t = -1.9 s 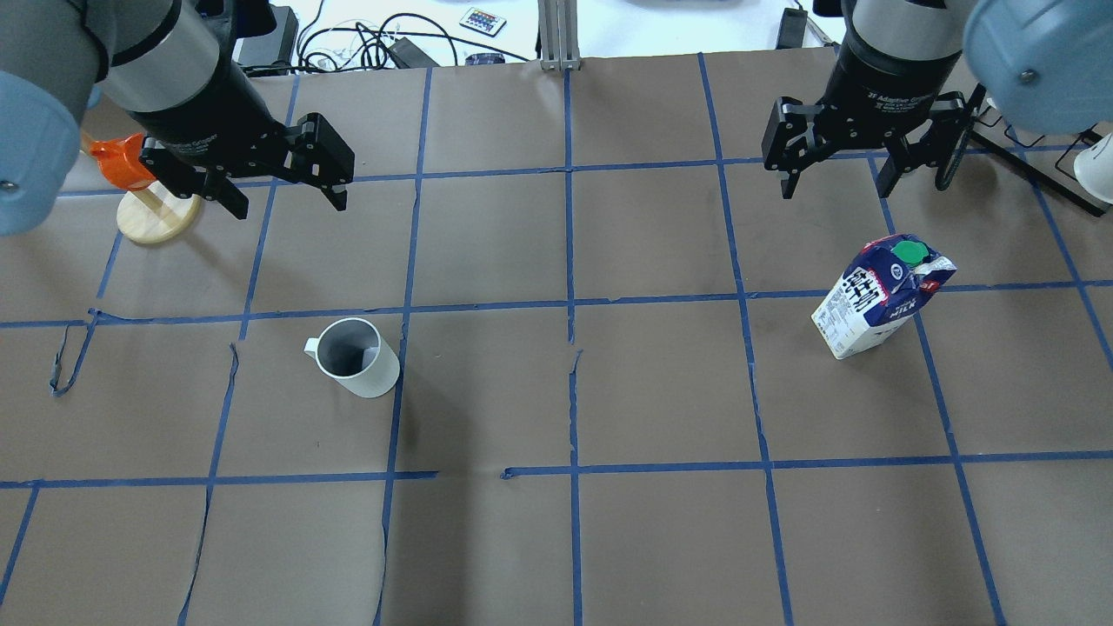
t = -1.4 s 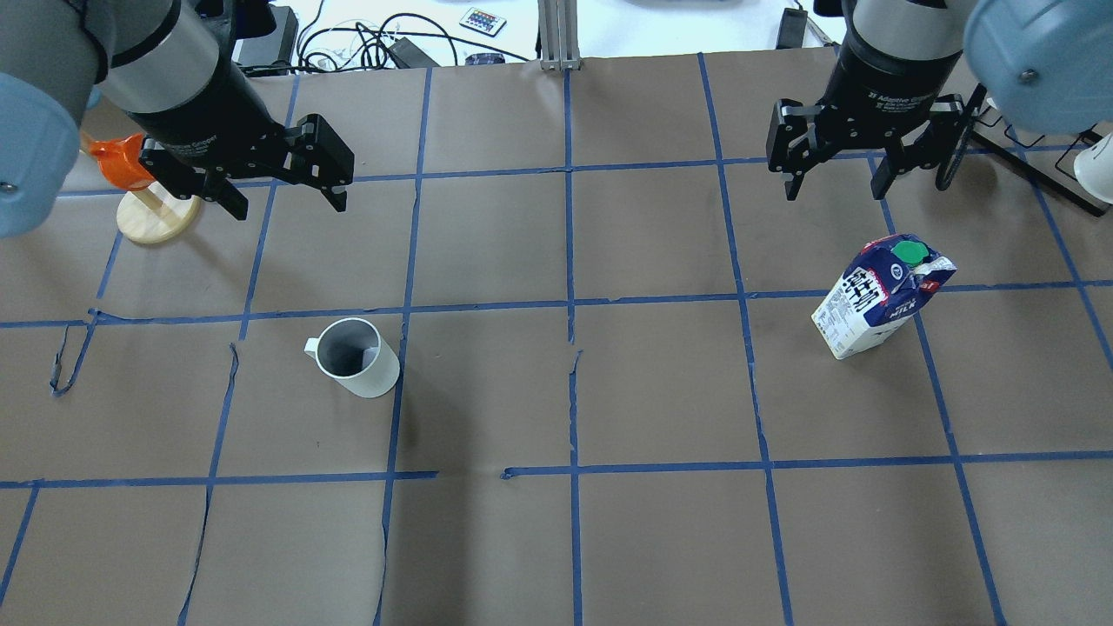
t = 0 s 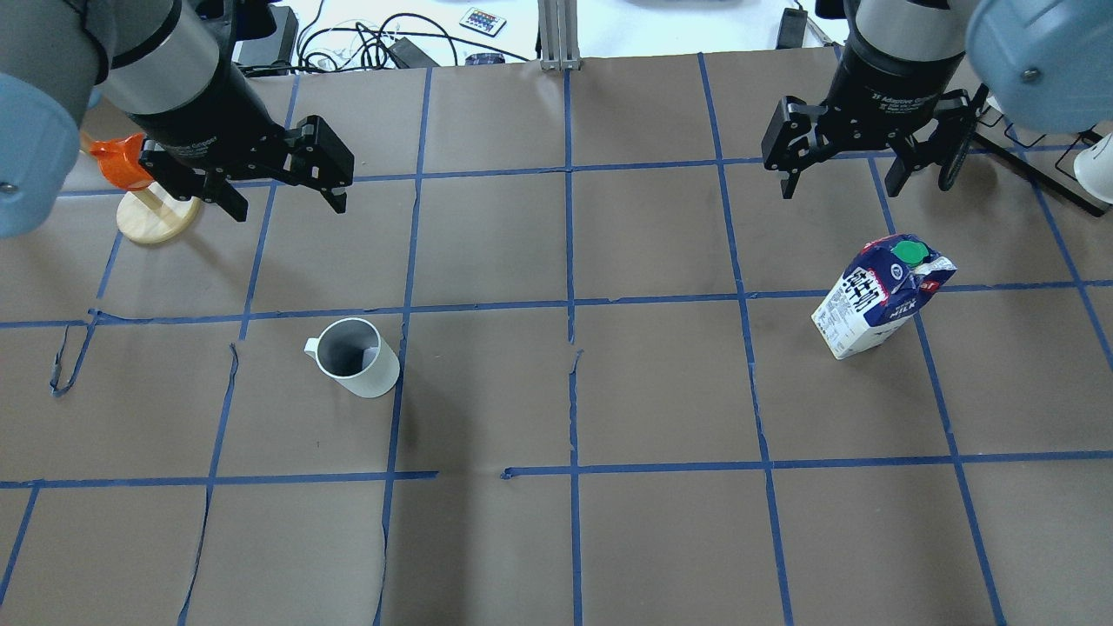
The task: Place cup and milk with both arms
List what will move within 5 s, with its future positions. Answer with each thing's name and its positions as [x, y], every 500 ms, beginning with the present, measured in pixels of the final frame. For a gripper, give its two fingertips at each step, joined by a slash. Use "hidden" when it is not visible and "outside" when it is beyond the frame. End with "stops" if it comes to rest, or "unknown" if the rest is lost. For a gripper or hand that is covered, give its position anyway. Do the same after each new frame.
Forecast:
robot's left gripper: [249, 214]/[339, 206] [248, 214]/[338, 205] [247, 214]/[338, 205] [249, 215]/[339, 206] [248, 214]/[338, 205] [263, 242]/[348, 232] [314, 309]/[387, 299] [345, 330]/[413, 322] [361, 343]/[426, 337] [359, 350]/[400, 348] [378, 348]/[381, 347]
robot's right gripper: [790, 191]/[885, 189] [791, 193]/[886, 191] [810, 198]/[907, 189] [832, 210]/[929, 197] [844, 222]/[938, 208] [873, 231]/[961, 221] [878, 251]/[962, 241] [874, 266]/[954, 257] [870, 266]/[949, 257] stops

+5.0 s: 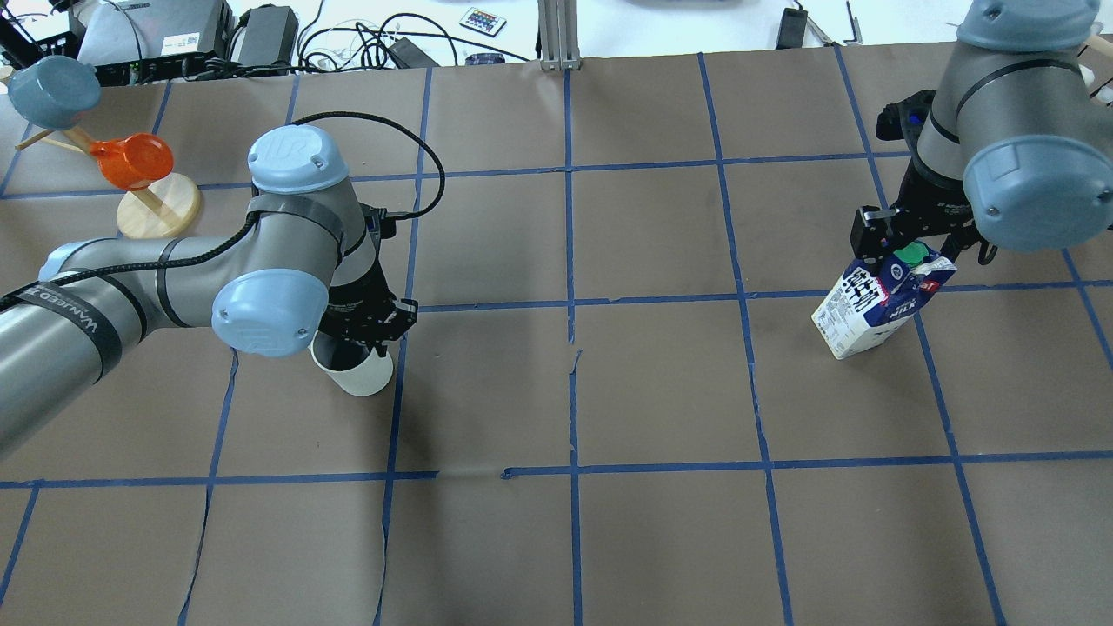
white mug: [351, 356] [404, 313] [494, 291] [546, 308] [558, 321] [566, 324] [572, 315] stops
blue and white milk carton: [880, 297] [880, 297] [880, 297] [880, 297] [880, 297] [880, 297] [880, 296] [879, 289] [835, 262] [752, 257] [669, 253]
robot's left gripper: [379, 345]/[382, 345] [432, 303]/[436, 302] [519, 278]/[522, 278] [576, 294]/[579, 293] [591, 317]/[594, 316] [598, 309]/[601, 308] [600, 301]/[604, 300] [565, 283]/[609, 270] [477, 244]/[549, 232] [353, 218]/[438, 216] [296, 240]/[385, 237]
robot's right gripper: [875, 270]/[943, 258] [877, 273]/[941, 254] [871, 272]/[933, 252] [883, 274]/[944, 255] [873, 271]/[932, 254] [867, 265]/[923, 249] [874, 264]/[913, 254] [882, 256]/[910, 249] [842, 213]/[872, 213] [735, 184]/[764, 188] [662, 208]/[690, 211]

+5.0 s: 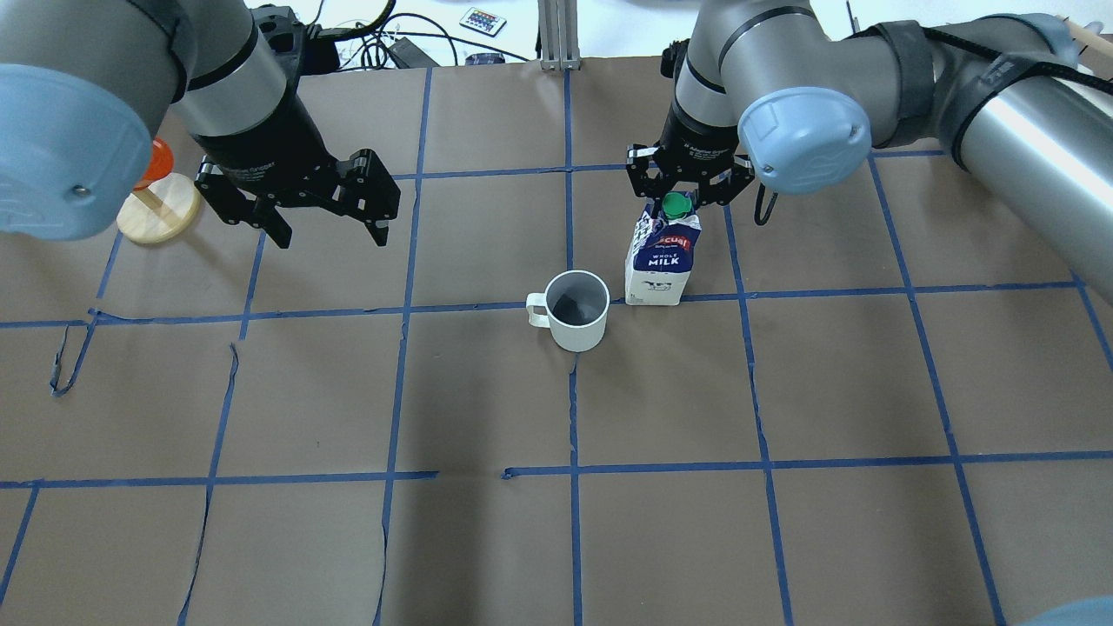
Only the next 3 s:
blue and white milk carton: [661, 252] [644, 268] stops
robot's left gripper: [292, 241]/[381, 238] [271, 242]/[359, 239] [266, 238]/[355, 235] stops
robot's right gripper: [659, 210]/[687, 213] [637, 230]/[665, 232] [628, 234]/[661, 236] [620, 218]/[689, 223] [710, 184]/[788, 193] [768, 190]/[856, 195] [785, 220]/[878, 223]

